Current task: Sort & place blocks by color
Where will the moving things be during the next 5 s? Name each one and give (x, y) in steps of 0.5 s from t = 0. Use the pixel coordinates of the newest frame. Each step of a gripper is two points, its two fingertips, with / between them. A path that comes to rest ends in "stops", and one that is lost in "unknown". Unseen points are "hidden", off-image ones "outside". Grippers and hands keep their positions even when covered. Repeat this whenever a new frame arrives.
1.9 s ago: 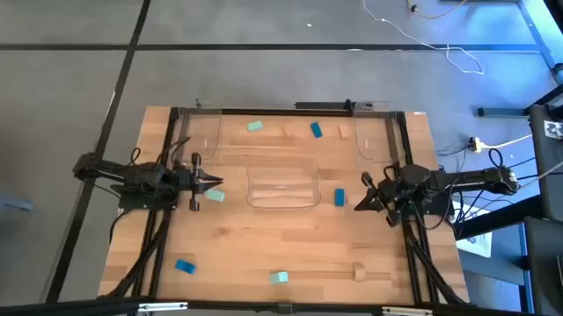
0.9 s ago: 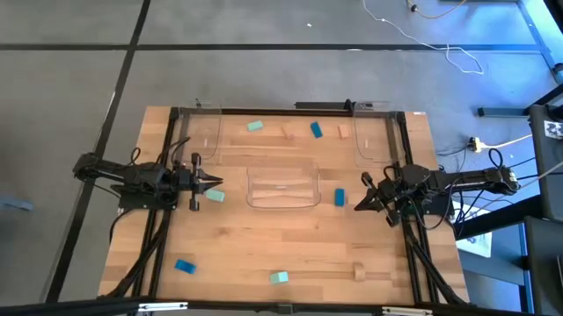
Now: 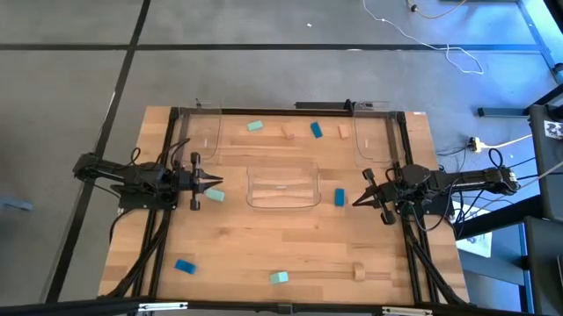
robot's left gripper: (223, 180)/(223, 182) (215, 166)/(215, 168) (220, 184)/(220, 186) (220, 189)/(221, 190) (220, 195)/(220, 196) (216, 201)/(217, 205) (219, 195)/(219, 209) (218, 191)/(219, 205) (219, 185)/(219, 198) (220, 182)/(221, 196) (219, 187)/(220, 195)
robot's right gripper: (352, 206)/(352, 205) (352, 206)/(352, 205) (351, 202)/(350, 201) (347, 179)/(347, 179) stops

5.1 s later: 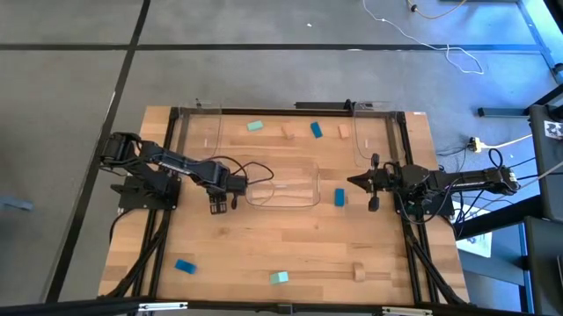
mint green block: hidden hidden hidden (216, 147) (202, 135) (201, 142) (202, 148) stops
robot's left gripper: (219, 189)/(220, 195) (223, 188)/(224, 195) (234, 167)/(237, 173) (222, 136)/(227, 141) (207, 127)/(213, 130) (201, 138)/(207, 140) (202, 137)/(209, 140) (219, 110)/(225, 116) (226, 132)/(230, 140) (230, 177)/(230, 187) (214, 190)/(215, 201)
robot's right gripper: (347, 180)/(347, 179) (347, 180)/(347, 179) (347, 180)/(347, 179) (355, 167)/(355, 166) (358, 154)/(359, 154) (351, 155)/(351, 154) (349, 156)/(350, 155) (348, 158)/(348, 157) (345, 162)/(346, 162) (347, 188)/(347, 188) (365, 242)/(365, 242)

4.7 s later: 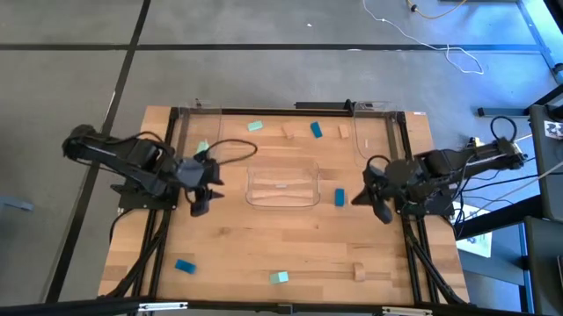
robot's left gripper: (224, 186)/(224, 196) (214, 189)/(214, 200) (211, 192)/(211, 203) stops
robot's right gripper: (352, 206)/(352, 206) (373, 257)/(373, 256) (371, 264)/(376, 261) (363, 266)/(369, 262) (365, 269)/(370, 265) (364, 269)/(369, 264) (352, 263)/(359, 260) (351, 264)/(357, 261) (353, 270)/(369, 264) (347, 271)/(363, 268) (352, 275)/(368, 272)

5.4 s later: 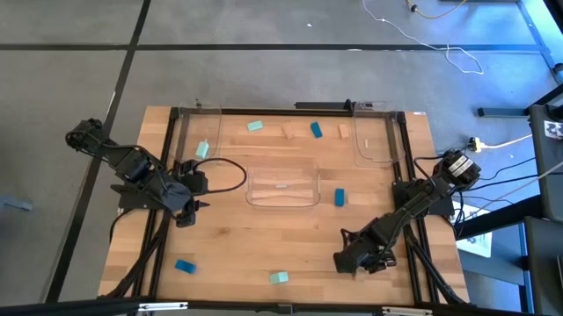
natural wooden block: (359, 271) (359, 271) (359, 272) (359, 274) hidden hidden hidden hidden (366, 150) stops
robot's left gripper: (211, 194)/(210, 205) (210, 196)/(209, 207) (210, 196)/(209, 207) (210, 195)/(209, 206) (221, 191)/(220, 202) (228, 172)/(229, 183) (240, 146)/(243, 157) (251, 145)/(253, 155) stops
robot's right gripper: (353, 275)/(369, 273) (351, 274)/(367, 273) (355, 275)/(362, 273) (353, 268)/(360, 265) (353, 235)/(361, 232) (345, 172)/(353, 171) (370, 139)/(378, 137) (367, 148)/(374, 147) (365, 149)/(372, 149) (363, 148)/(374, 147) (357, 149)/(369, 148)

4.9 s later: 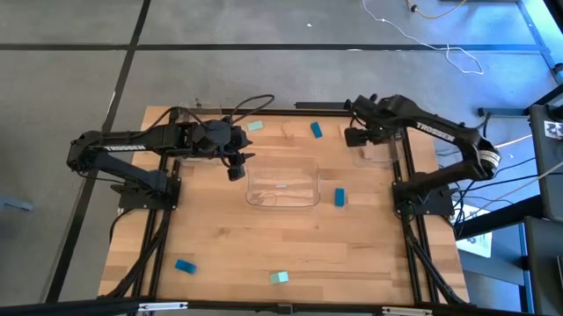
blue block: (340, 197) (340, 197) (340, 197) (340, 197) (340, 197) hidden hidden hidden hidden (289, 190) (289, 189)
robot's left gripper: (253, 143)/(255, 154) (254, 149)/(255, 159) (254, 149)/(255, 160) (254, 149)/(255, 160) (253, 149)/(254, 160) (253, 150)/(253, 160) (249, 163)/(249, 173) (247, 165)/(246, 175) (247, 165)/(246, 175) (240, 166)/(240, 176) (224, 163)/(224, 173)
robot's right gripper: (361, 144)/(373, 143) (345, 176)/(358, 176) (337, 195)/(349, 195) (334, 200)/(345, 201) (337, 199)/(343, 199) (336, 183)/(344, 181) (300, 176)/(306, 173) (288, 191)/(292, 187) (287, 192)/(294, 186) (268, 186)/(273, 178) (260, 195)/(263, 186)

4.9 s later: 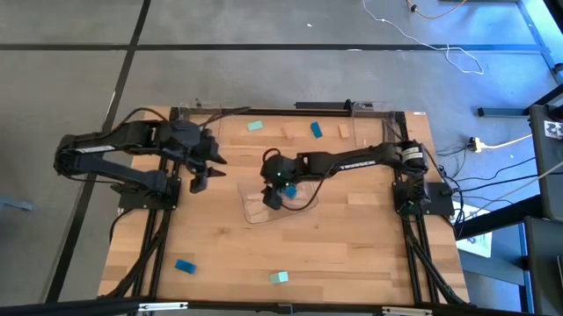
robot's left gripper: (227, 164)/(226, 174) (222, 160)/(221, 171) (221, 161)/(221, 171) (197, 193)/(195, 202) (177, 226)/(174, 237) (179, 254)/(176, 266) (180, 262)/(177, 274) (190, 262)/(187, 274) (194, 263)/(192, 275) stops
robot's right gripper: (261, 193)/(264, 184) (259, 192)/(262, 183) (260, 182)/(264, 173) (261, 178)/(264, 167) (268, 207)/(267, 194) (289, 241)/(289, 229) (294, 241)/(294, 228) stops

